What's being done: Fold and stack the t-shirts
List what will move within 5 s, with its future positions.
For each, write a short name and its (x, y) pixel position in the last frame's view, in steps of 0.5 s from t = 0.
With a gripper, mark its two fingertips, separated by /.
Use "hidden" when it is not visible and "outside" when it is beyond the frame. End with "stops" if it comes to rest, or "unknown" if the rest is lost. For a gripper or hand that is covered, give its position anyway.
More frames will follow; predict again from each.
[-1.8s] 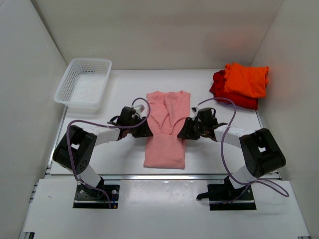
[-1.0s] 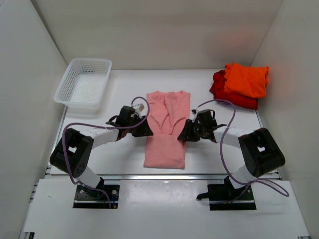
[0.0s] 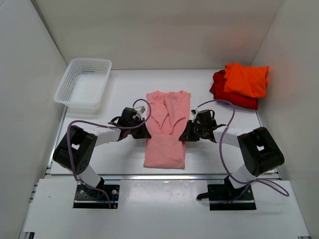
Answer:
pink t-shirt: (166, 129) (166, 129) (167, 128) (167, 124) (168, 117) (170, 107) (171, 100) (172, 95) (172, 95) (172, 95) (172, 101)
robot's left gripper: (151, 137)/(151, 137) (151, 134)/(151, 134) (150, 132)/(150, 132) (150, 124)/(150, 124) (151, 119)/(151, 119) (153, 107)/(153, 107) (155, 96)/(155, 96) (158, 90)/(158, 90) (145, 93)/(151, 90) (146, 121)/(153, 118) (157, 117)/(157, 117)
robot's right gripper: (179, 139)/(180, 139) (179, 137)/(180, 137) (180, 134)/(181, 135) (180, 126)/(181, 127) (182, 120)/(183, 120) (184, 111)/(185, 111) (185, 102)/(186, 102) (188, 93)/(189, 94) (189, 91)/(196, 93) (183, 124)/(192, 128) (182, 122)/(183, 122)

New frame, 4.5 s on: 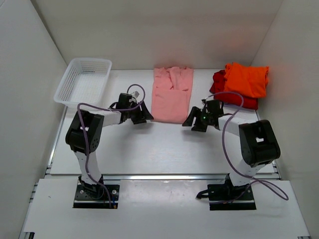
pink t-shirt: (172, 95) (172, 101) (168, 120) (164, 128) (166, 117) (166, 113) (166, 111) (180, 102) (219, 83) (238, 80) (239, 80)
robot's left gripper: (146, 121)/(153, 118) (157, 117)/(157, 117) (152, 154)/(152, 154) (146, 158)/(146, 158) (146, 90)/(156, 85) (138, 116)/(146, 109) (130, 115)/(138, 108) (132, 120)/(139, 114) (133, 120)/(141, 114) (133, 121)/(141, 116) (130, 125)/(140, 120)
robot's right gripper: (183, 124)/(192, 128) (182, 122)/(183, 122) (181, 156)/(182, 156) (182, 161)/(183, 161) (185, 92)/(191, 95) (186, 111)/(197, 118) (172, 113)/(173, 114) (187, 99)/(188, 99) (233, 75)/(234, 75) (251, 77)/(253, 77) (252, 73)/(272, 74)

